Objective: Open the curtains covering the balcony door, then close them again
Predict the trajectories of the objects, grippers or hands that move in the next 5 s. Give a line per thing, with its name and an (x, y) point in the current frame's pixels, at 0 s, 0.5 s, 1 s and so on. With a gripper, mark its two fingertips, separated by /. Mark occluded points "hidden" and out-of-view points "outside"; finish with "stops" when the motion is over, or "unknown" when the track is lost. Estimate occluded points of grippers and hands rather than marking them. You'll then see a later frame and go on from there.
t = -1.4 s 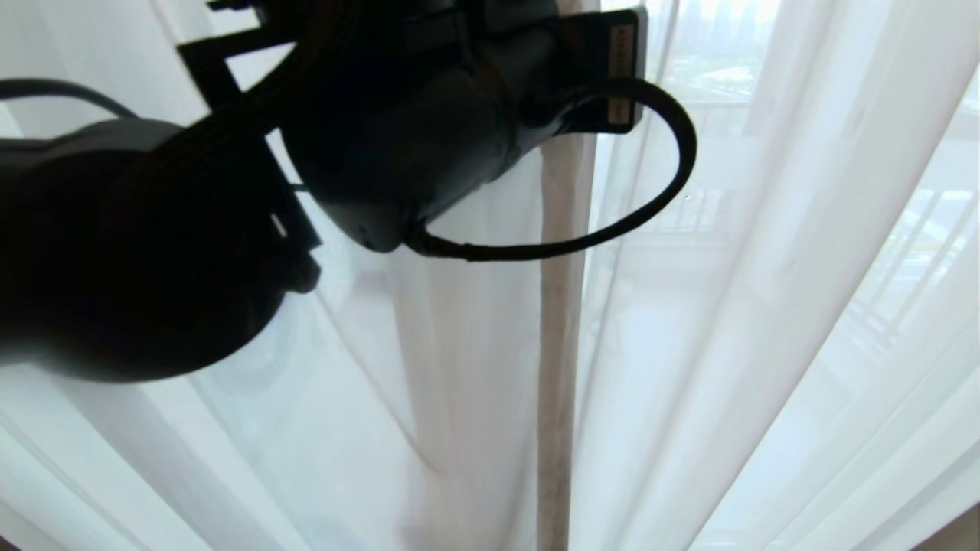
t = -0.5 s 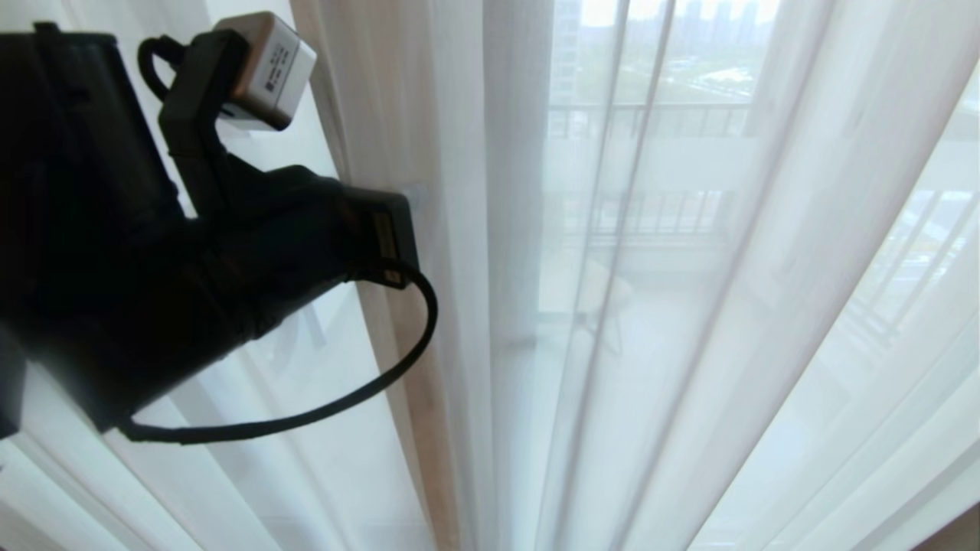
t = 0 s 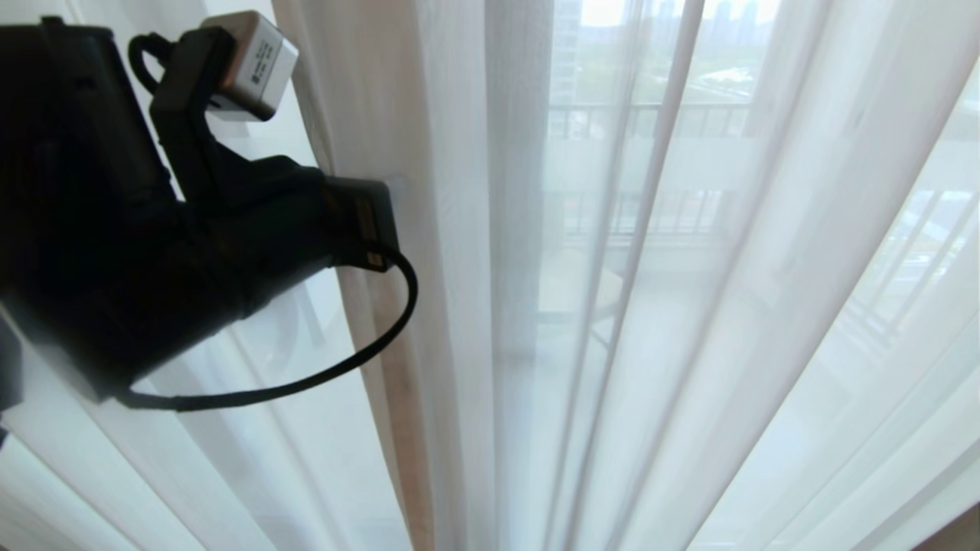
sheer white curtain with beige edge: (663, 262) (659, 261) (656, 261) (652, 260) (644, 258) stops
left gripper: (386, 188)/(403, 187) (374, 186)/(411, 187) (363, 184)/(419, 188) (345, 184)/(422, 191) (252, 213)/(348, 230) (180, 251)/(277, 277) (102, 295)/(199, 326) (17, 317)/(111, 346) (0, 386)/(70, 410) (0, 466)/(40, 484) outside

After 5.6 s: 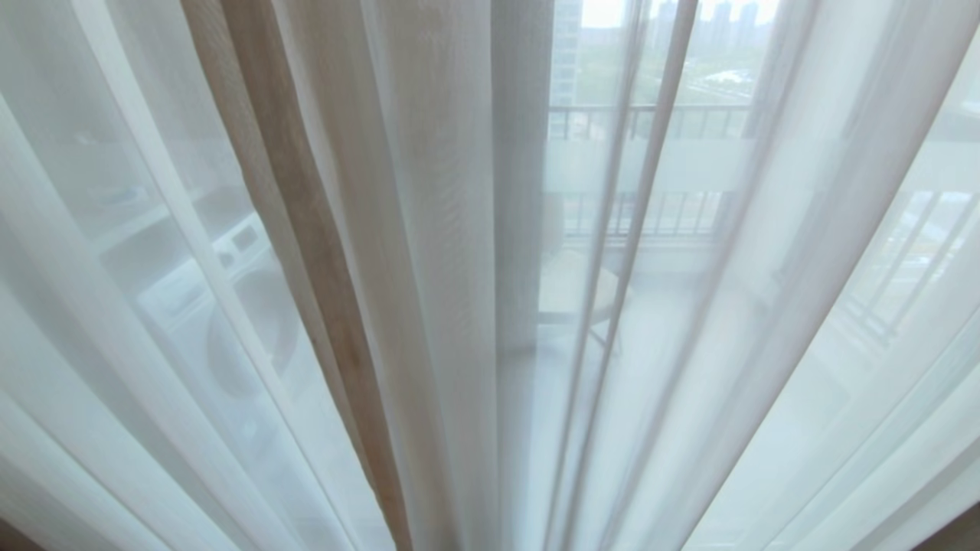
sheer white curtain with beige edge: (639, 257) (639, 257) (639, 257) (639, 257) (639, 257) (655, 259) (697, 266) (751, 277) (805, 288) (850, 312) (882, 354)

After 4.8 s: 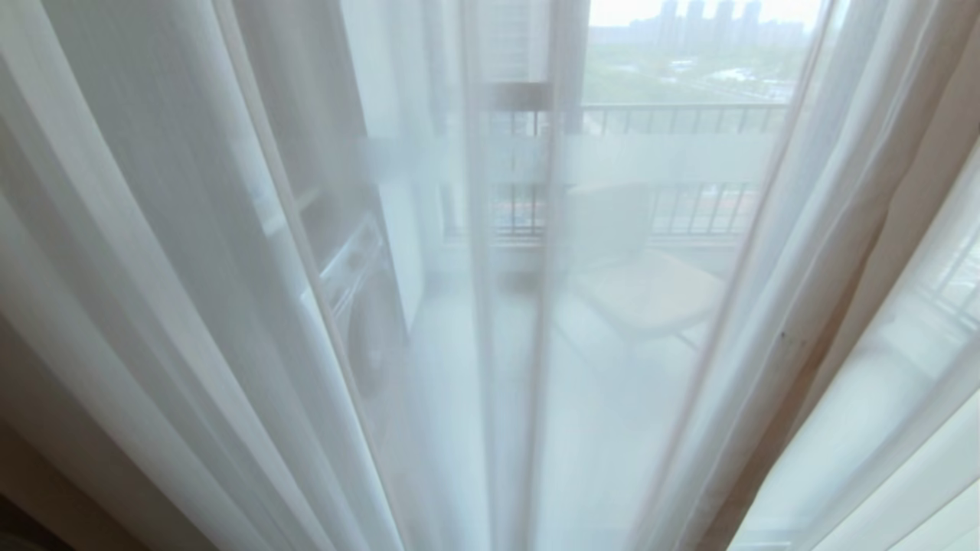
sheer white curtain with beige edge: (874, 329) (893, 391) (903, 425) (906, 438) stops
heavy brown curtain: (18, 533) (36, 513) (50, 494) (55, 487) stops

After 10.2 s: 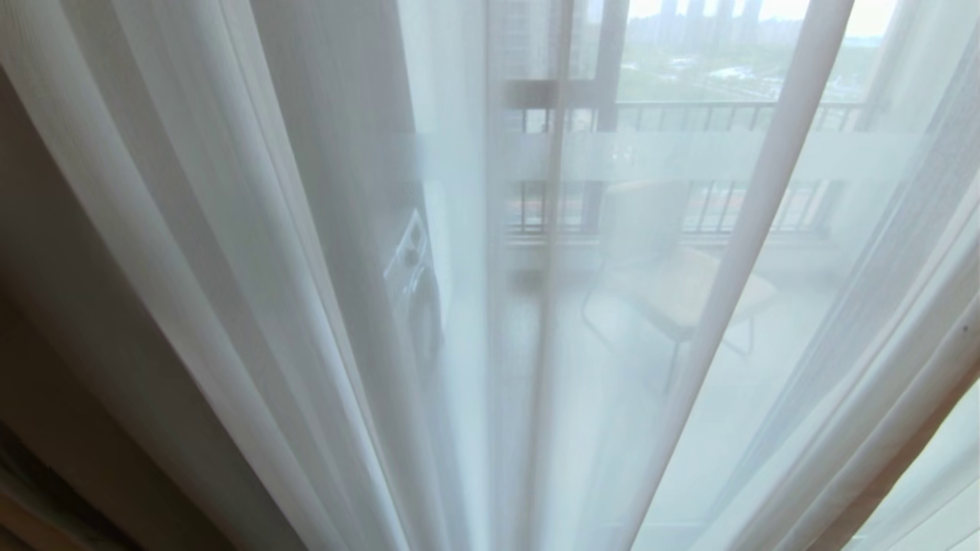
heavy brown curtain: (55, 487) (58, 482) (67, 470) (76, 458) (85, 442) (95, 417) (106, 389) (122, 366) (135, 346) (145, 331) (156, 321)
left gripper: outside outside outside outside outside outside (44, 108)/(53, 115) (94, 93)/(103, 99) (132, 85)/(143, 91) (158, 79)/(169, 84) (189, 86)/(199, 91)

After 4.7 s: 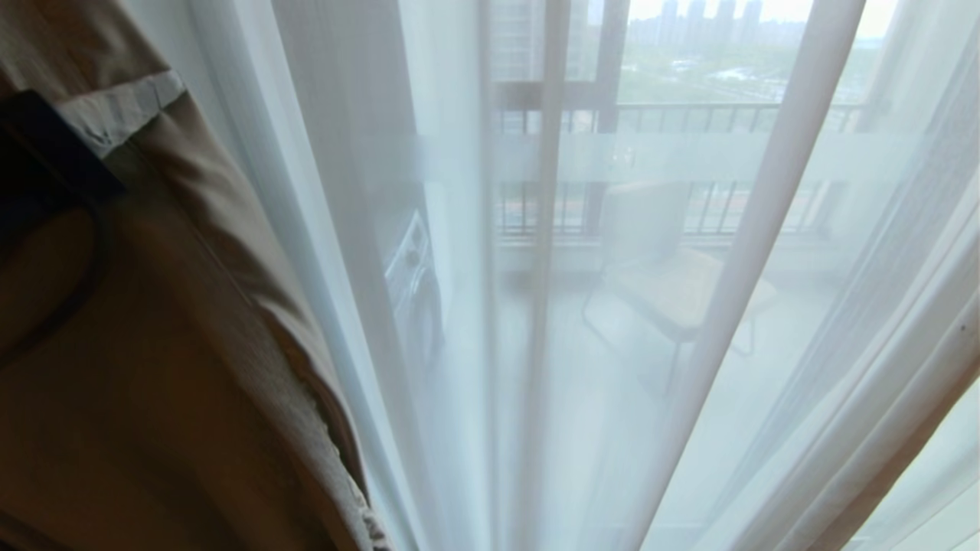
heavy brown curtain: (150, 324) (161, 318) (171, 311) (182, 306) (193, 302) (197, 301) (171, 315) (139, 353) (121, 377) (113, 367) (95, 352)
left gripper: (170, 77)/(181, 81) (205, 95)/(216, 99) (240, 113)/(251, 118) (270, 120)/(281, 125) (311, 141)/(322, 145) (322, 151)/(333, 156) (234, 119)/(245, 126) (125, 97)/(136, 104) (69, 87)/(80, 94) (65, 84)/(78, 92) (14, 90)/(28, 96)

